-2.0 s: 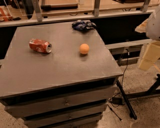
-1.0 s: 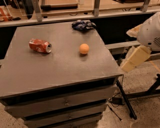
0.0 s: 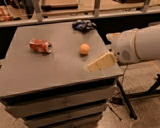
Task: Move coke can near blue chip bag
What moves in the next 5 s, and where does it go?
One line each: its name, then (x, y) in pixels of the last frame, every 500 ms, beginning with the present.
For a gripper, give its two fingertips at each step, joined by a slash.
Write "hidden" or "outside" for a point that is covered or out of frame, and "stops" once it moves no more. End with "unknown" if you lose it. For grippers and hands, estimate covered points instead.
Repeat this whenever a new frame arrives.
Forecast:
robot gripper: (85, 68)/(107, 36) (83, 69)/(105, 37) (76, 67)/(96, 39) (69, 63)/(87, 37) (62, 59)/(79, 35) (55, 55)/(72, 33) (49, 54)/(66, 33) (47, 54)/(64, 33) (45, 54)/(63, 33) stops

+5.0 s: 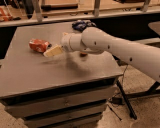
red coke can: (40, 46) (40, 46) (40, 46) (40, 46) (41, 45) (43, 46) (49, 48) (57, 49) (71, 45) (84, 40) (92, 37)
robot gripper: (44, 54)/(63, 33) (42, 55)/(62, 34) (38, 56)/(58, 36) (37, 55)/(55, 37) (39, 52)/(51, 39) (42, 50)/(50, 41) (47, 52)/(57, 43) (55, 53)/(66, 45) (67, 50)/(79, 42) (79, 46)/(92, 39) (87, 43)/(99, 37)

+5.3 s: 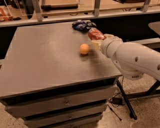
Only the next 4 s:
red coke can: (97, 35) (95, 33) (92, 31) (92, 31) (91, 32) (90, 33) stops
robot gripper: (92, 41)/(104, 35) (91, 38)/(102, 32) (89, 35)/(99, 29) (89, 35)/(99, 29) (89, 36)/(98, 30) (88, 37)/(97, 31) (88, 37)/(97, 31) (86, 38)/(99, 30) (83, 41)/(106, 26)

